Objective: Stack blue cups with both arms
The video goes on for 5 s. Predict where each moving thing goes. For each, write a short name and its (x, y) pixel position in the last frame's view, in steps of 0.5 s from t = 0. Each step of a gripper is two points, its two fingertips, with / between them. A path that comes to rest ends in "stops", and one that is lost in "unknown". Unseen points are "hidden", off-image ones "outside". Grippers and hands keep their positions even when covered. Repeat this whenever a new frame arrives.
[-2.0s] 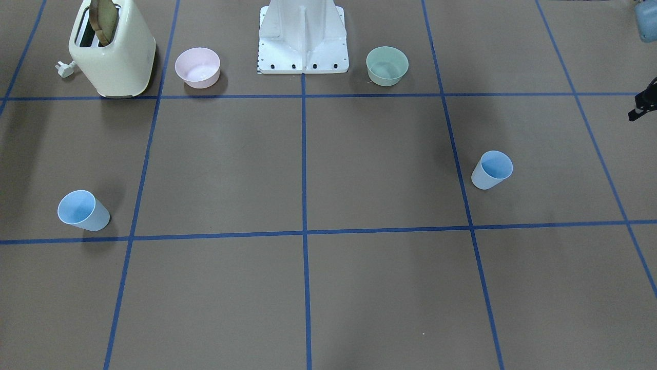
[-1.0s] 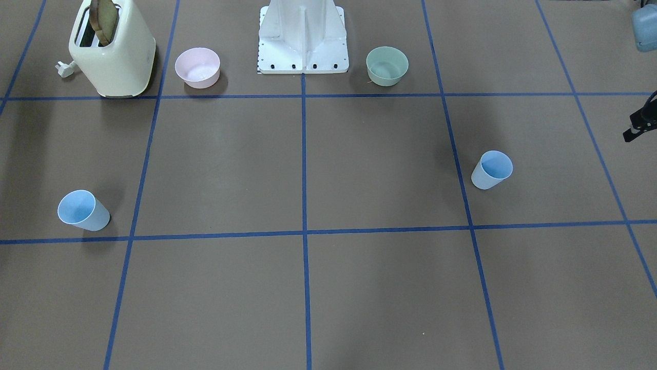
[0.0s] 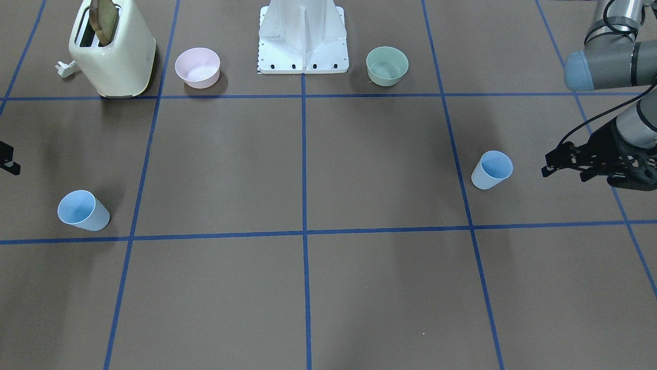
light blue cup: (492, 170) (492, 170) (492, 170) (492, 170) (492, 170) (491, 168) (484, 164) (463, 162) (441, 160) (395, 156) (349, 152)
robot's left gripper: (579, 179)/(544, 174) (566, 179)/(530, 173) (552, 176)/(516, 171) (537, 168)/(504, 162) (527, 166)/(499, 161) (513, 166)/(497, 163) (504, 165)/(503, 164) (490, 165)/(489, 165) (456, 158)/(455, 158) (403, 148)/(402, 148) (364, 148)/(364, 148)
robot's right gripper: (18, 172)/outside (37, 174)/outside (45, 185)/(2, 196) (45, 194)/(1, 205) (45, 195)/(1, 206) (46, 195)/(2, 207) (47, 197)/(3, 208) (53, 204)/(12, 214) (64, 209)/(26, 219) (71, 212)/(34, 222) (76, 214)/(42, 224)

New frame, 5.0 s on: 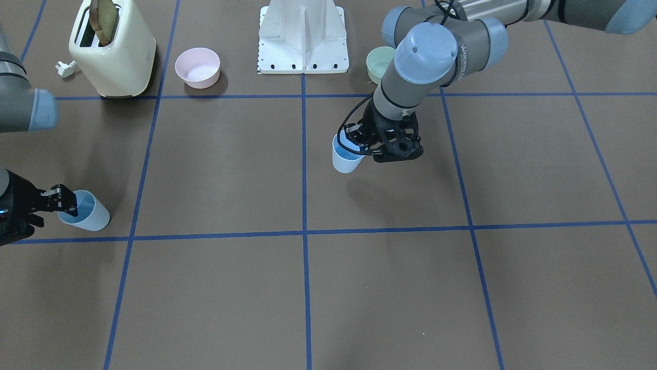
light blue cup: (349, 152) (336, 158) (323, 164) (312, 170) (308, 172) (305, 174) stops
light blue cup: (83, 211) (86, 213) (90, 216) (95, 218) (113, 218) (131, 218) (162, 211) (203, 199) (245, 186) (273, 175) (295, 164)
robot's left gripper: (364, 148)/(364, 148) (348, 149)/(347, 149) (332, 160)/(331, 160) (325, 166)/(324, 166) (319, 168)/(318, 168) (319, 169)/(318, 169) (324, 170)/(311, 171) (333, 170)/(306, 171) (368, 176)/(340, 176) (424, 184)/(393, 182) (450, 185)/(413, 183)
robot's right gripper: (76, 214)/(42, 224) (77, 215)/(54, 222) (71, 222)/(70, 222) (78, 225)/(76, 225) (93, 229)/(92, 229) (113, 226)/(111, 227) (126, 221)/(125, 222) (161, 213)/(159, 214) (226, 196)/(224, 196) (267, 178)/(265, 179) (285, 167)/(284, 168)

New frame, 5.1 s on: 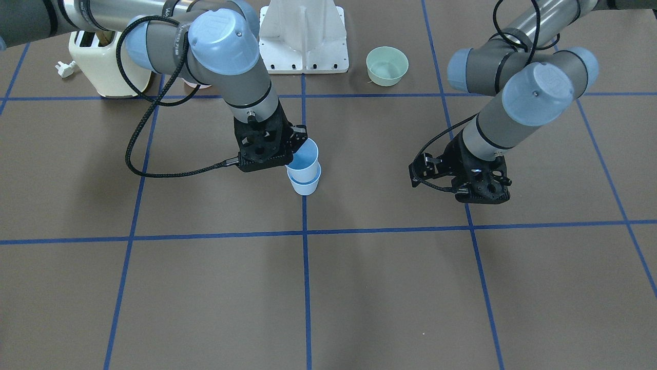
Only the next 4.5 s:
robot's left gripper: (451, 185)/(414, 183) (452, 186)/(415, 183) (453, 186)/(416, 184) (453, 186)/(416, 184) (456, 187)/(419, 185) (482, 190)/(444, 185) (547, 188)/(508, 178) (621, 179)/(581, 169) outside/(636, 151) outside/(650, 138)
robot's right gripper: (286, 166)/(285, 166) (288, 164)/(287, 164) (288, 164)/(287, 164) (292, 163)/(284, 164) (298, 161)/(258, 169) (240, 179)/(195, 186) (144, 210)/(95, 213) (17, 211)/outside outside outside

